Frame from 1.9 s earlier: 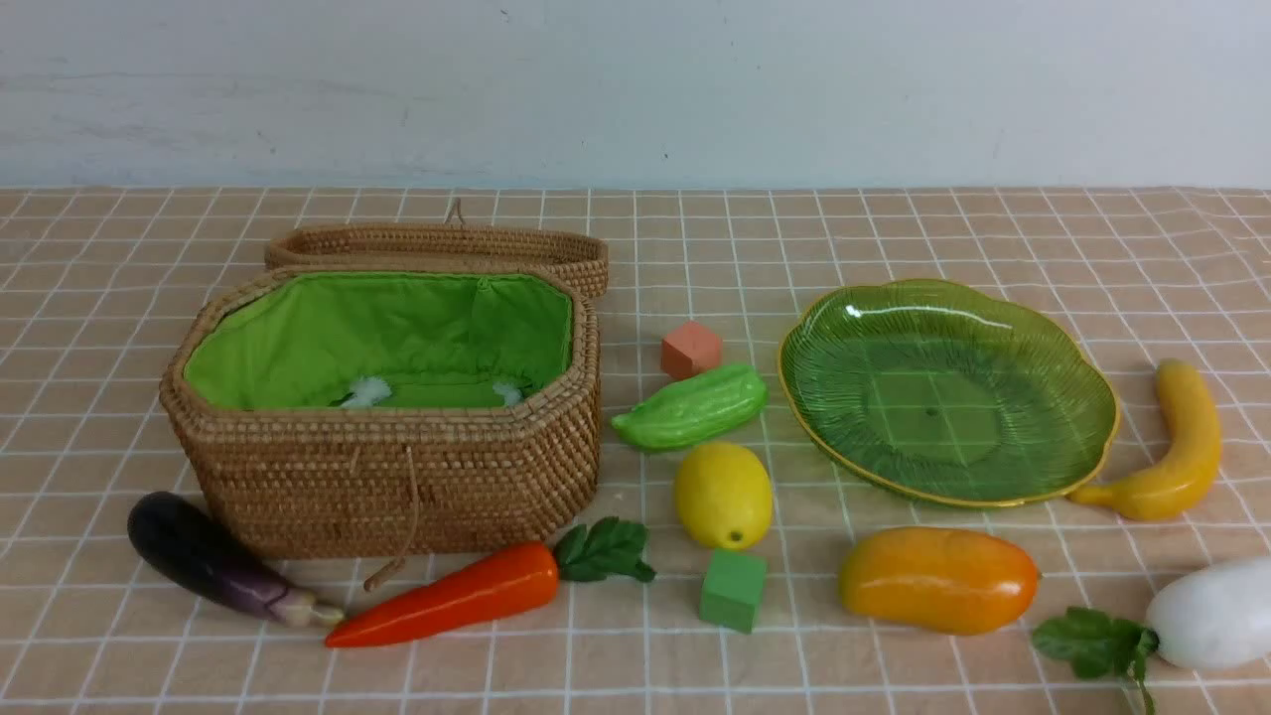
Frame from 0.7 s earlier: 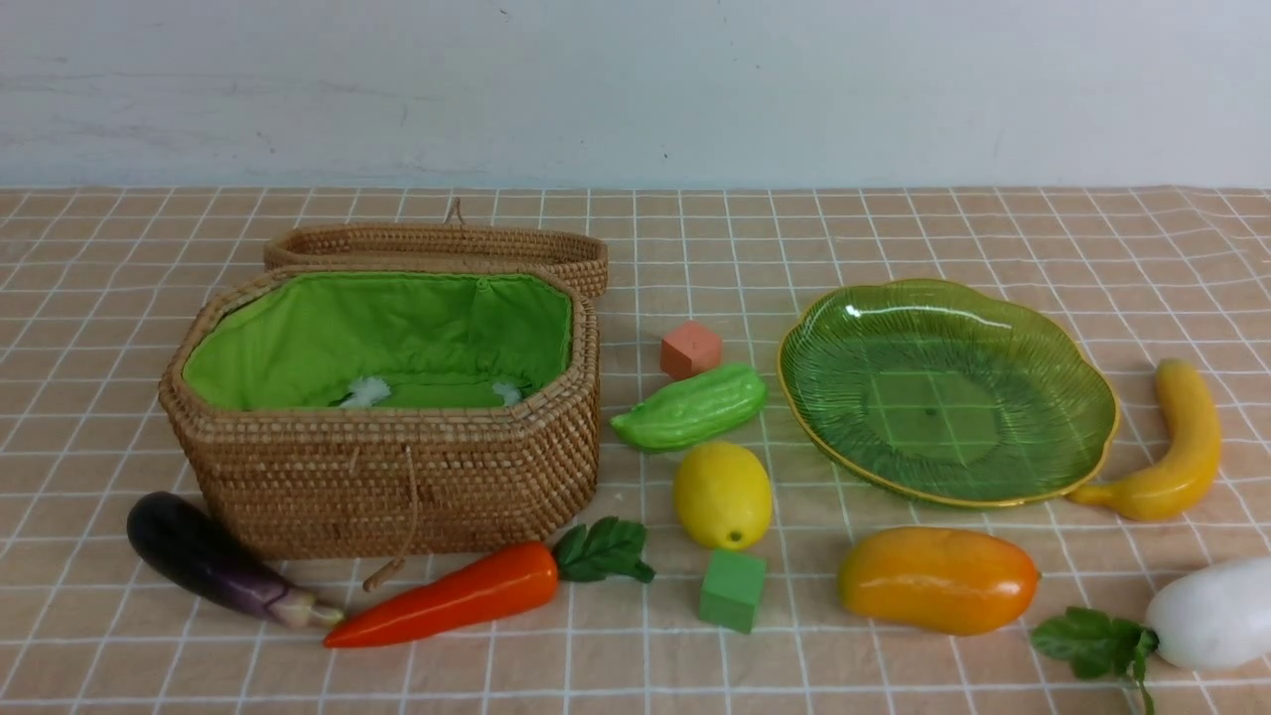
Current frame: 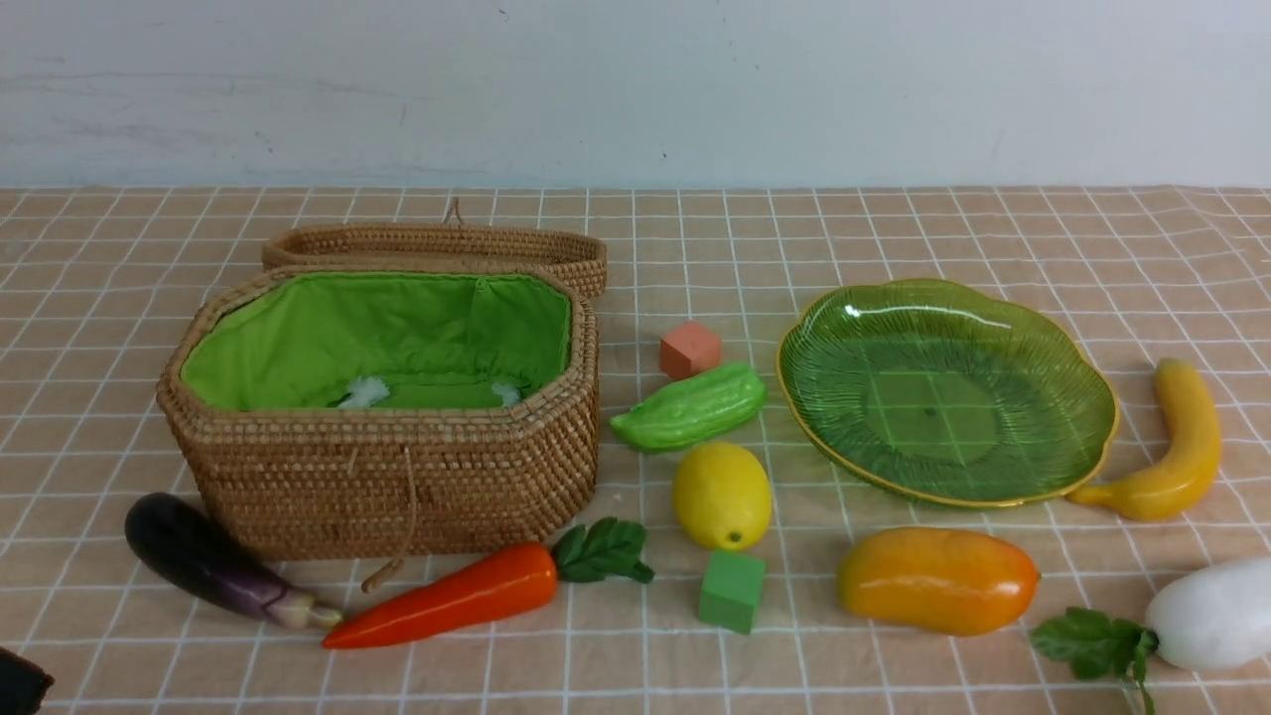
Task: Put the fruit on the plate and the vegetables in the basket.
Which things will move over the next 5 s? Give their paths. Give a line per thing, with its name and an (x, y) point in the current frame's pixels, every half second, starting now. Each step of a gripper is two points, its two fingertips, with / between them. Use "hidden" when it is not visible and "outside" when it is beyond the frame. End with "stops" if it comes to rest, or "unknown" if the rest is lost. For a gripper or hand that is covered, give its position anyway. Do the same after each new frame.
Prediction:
purple eggplant: (222, 564) (222, 564) (222, 564) (222, 564) (222, 564) (222, 564) hidden hidden (215, 576) (148, 625) (199, 446)
robot's left gripper: (12, 678)/(15, 673) (138, 691)/(138, 691) (178, 637)/(178, 637) (104, 594)/(104, 594) (242, 684)/(243, 698) (289, 595)/(265, 675) (306, 578)/(279, 655) (319, 566)/(294, 642) (309, 598)/(292, 650) (225, 655)/(215, 700) (222, 306)/(246, 353)

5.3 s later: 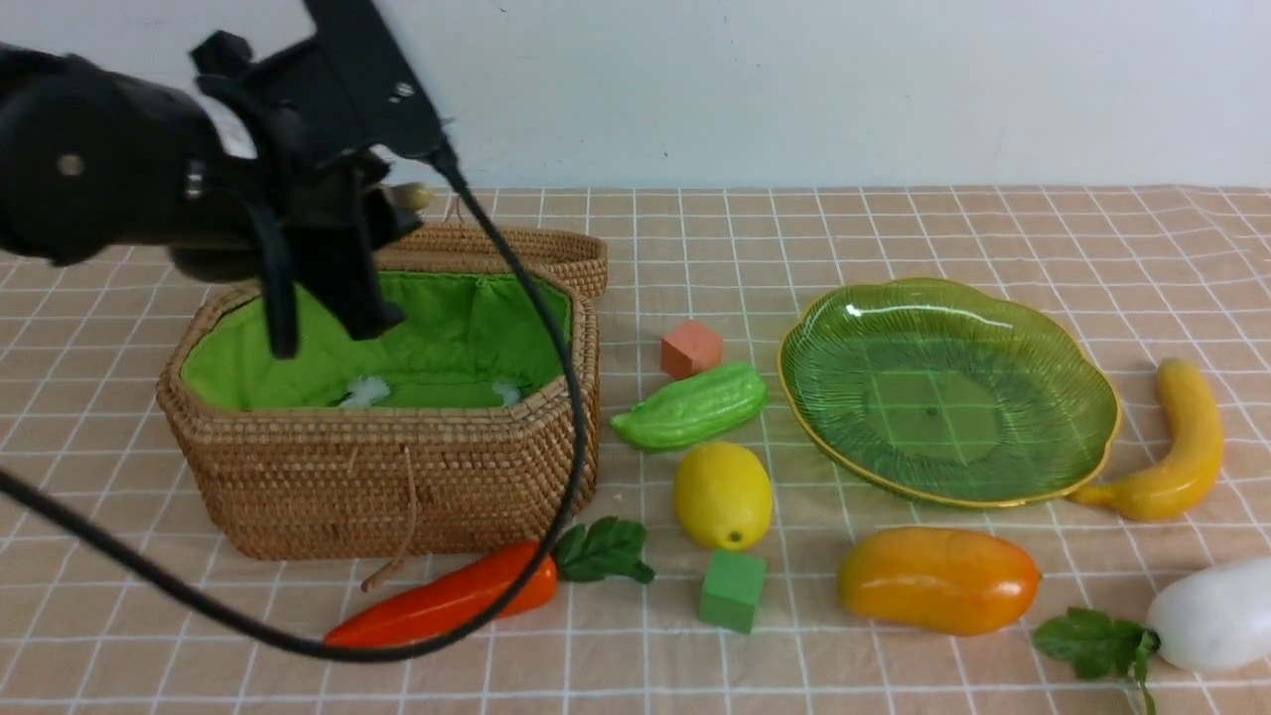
purple eggplant: (294, 234) (391, 300) hidden hidden hidden hidden hidden hidden hidden hidden hidden
orange carrot with leaves: (495, 586) (495, 586) (495, 586) (495, 586) (495, 586) (512, 584) (487, 552) (433, 205) (444, 355) (452, 401) (453, 403)
robot's left gripper: (377, 186)/(399, 229) (479, 227)/(511, 293) (378, 356)/(431, 375) (350, 661)/(373, 697) (404, 599)/(431, 667) (418, 612)/(435, 659) (370, 605)/(386, 643) (299, 255)/(324, 296) (284, 294)/(330, 375) (619, 348)/(620, 349) (706, 448)/(794, 491)

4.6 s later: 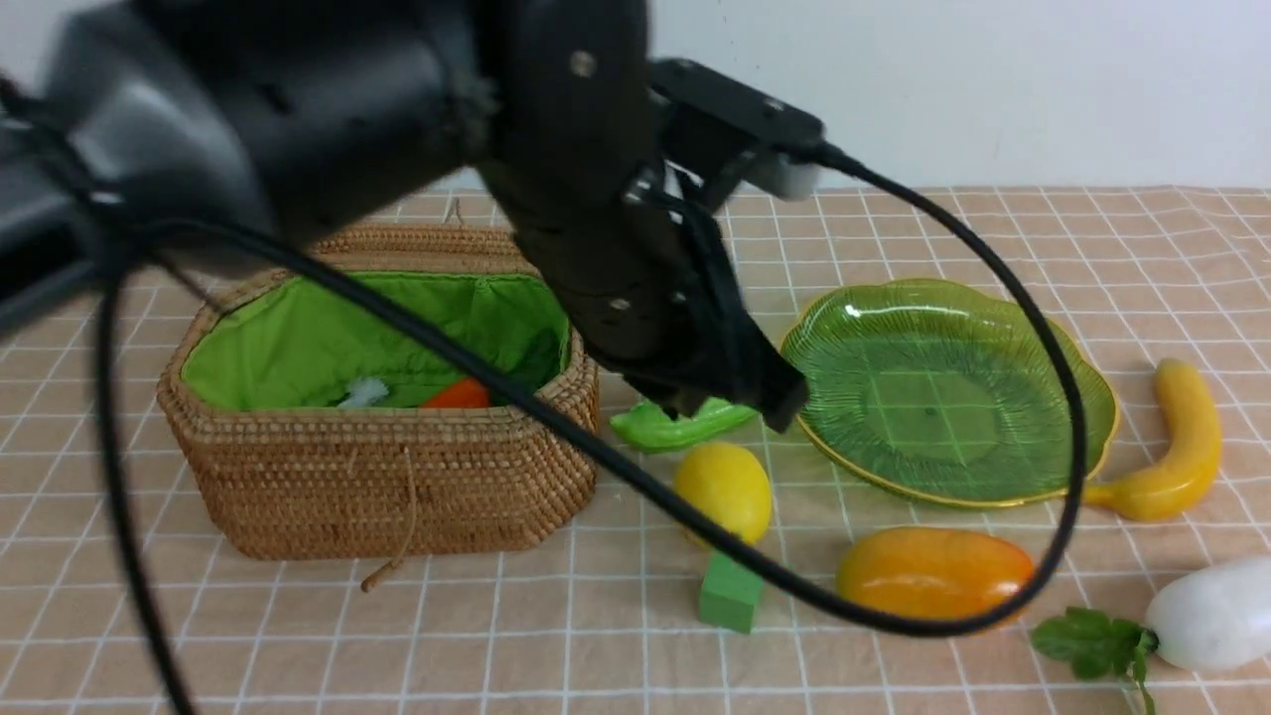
yellow lemon: (723, 495) (715, 497) (732, 478) (831, 400) (877, 415) (923, 429) (944, 437) stops
green bitter gourd: (693, 407) hidden hidden (693, 407) (693, 407) (693, 407) (693, 407) (694, 410) (744, 314) (502, 319) (440, 382)
robot's left gripper: (684, 392)/(687, 394) (689, 432)/(785, 476) (683, 461)/(759, 501) (871, 319)/(961, 363) (932, 381)/(1016, 438) (802, 322)/(843, 351) (674, 366)/(718, 421) (651, 405)/(689, 448) (706, 333)/(753, 384) (386, 312)/(424, 374) (320, 313)/(399, 391)

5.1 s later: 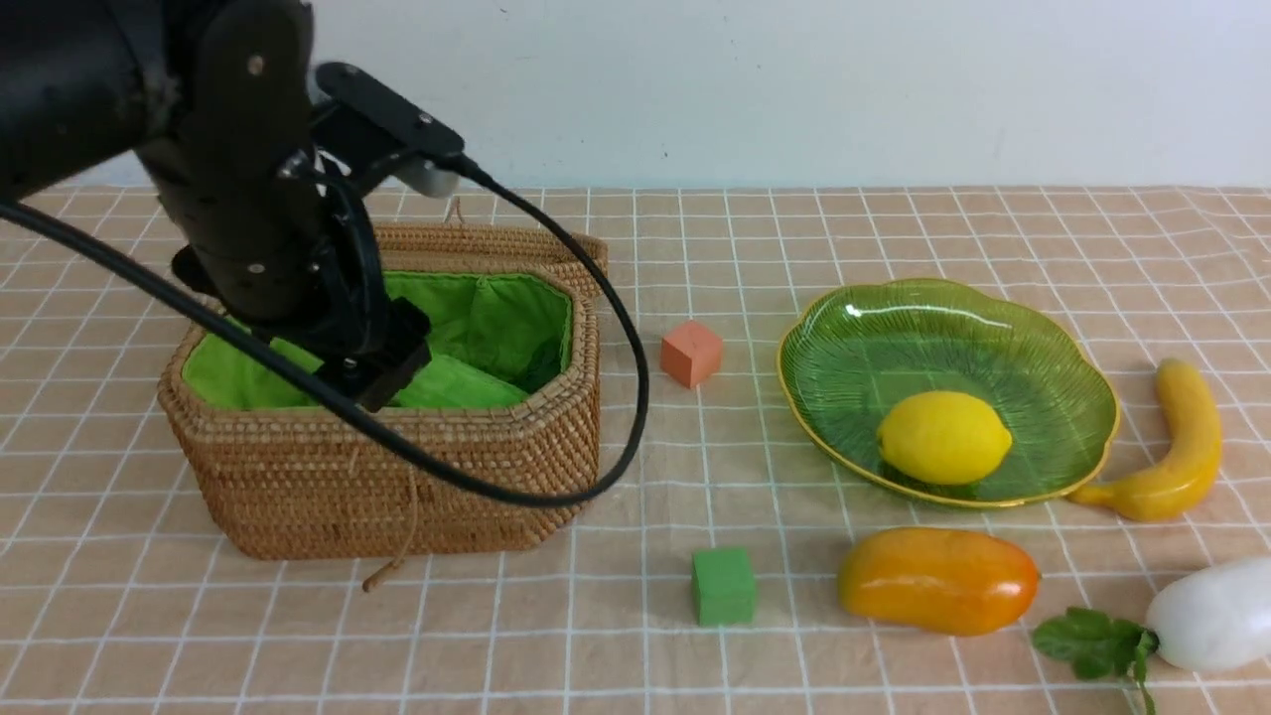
orange mango: (937, 580) (937, 580) (931, 576) (925, 639) (917, 533) (930, 385) (920, 331) (897, 351) (882, 346) (888, 352) (892, 352)
yellow banana: (1174, 453) hidden (1174, 453) (1174, 453) (1174, 453) (1174, 453) (1174, 453) (1174, 453) (1174, 453) (1211, 457) (1082, 324)
robot's left gripper: (287, 322)/(380, 390) (236, 513)/(236, 513) outside outside outside (207, 657)/(207, 657) (206, 650)/(206, 650) (205, 639)/(205, 639) stops
robot's right gripper: outside (1026, 532)/(1053, 512) (926, 646)/(933, 548) (894, 694)/(894, 600) (887, 707)/(896, 626) (875, 302)/(947, 292) (880, 304)/(957, 299) (1081, 284)/(1168, 277) (1164, 445)/(1247, 470) (1194, 464)/(1247, 472) (1063, 338)/(1109, 342)

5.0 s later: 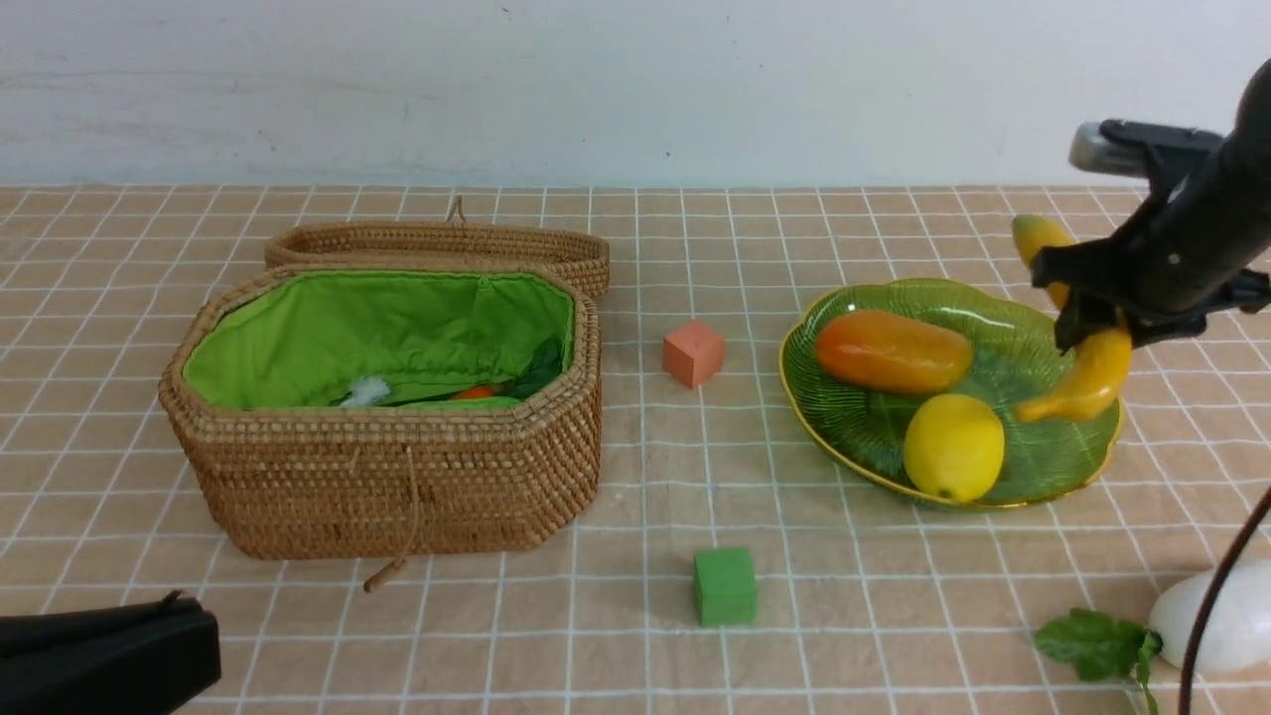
yellow banana: (1082, 324) (1013, 399) stops
white radish with leaves: (1192, 622) (1192, 622) (1192, 622) (1237, 628) (891, 316) (679, 231) (557, 299) (435, 367) stops
robot's left gripper: (207, 636)/(208, 637) (208, 632)/(208, 633) (226, 658)/(228, 661) (231, 670)/(233, 674) (211, 626)/(214, 630) (18, 473)/(22, 474) (13, 466)/(19, 467) outside outside outside outside
robot's right gripper: (1063, 338)/(1109, 342) (1044, 329)/(1145, 343) (1216, 579)/outside (1171, 619)/(1264, 659) (1073, 365)/(1158, 375) (382, 255)/(434, 203) (495, 199)/(557, 149) (993, 213)/(995, 212) (1262, 657)/(1268, 655) outside outside

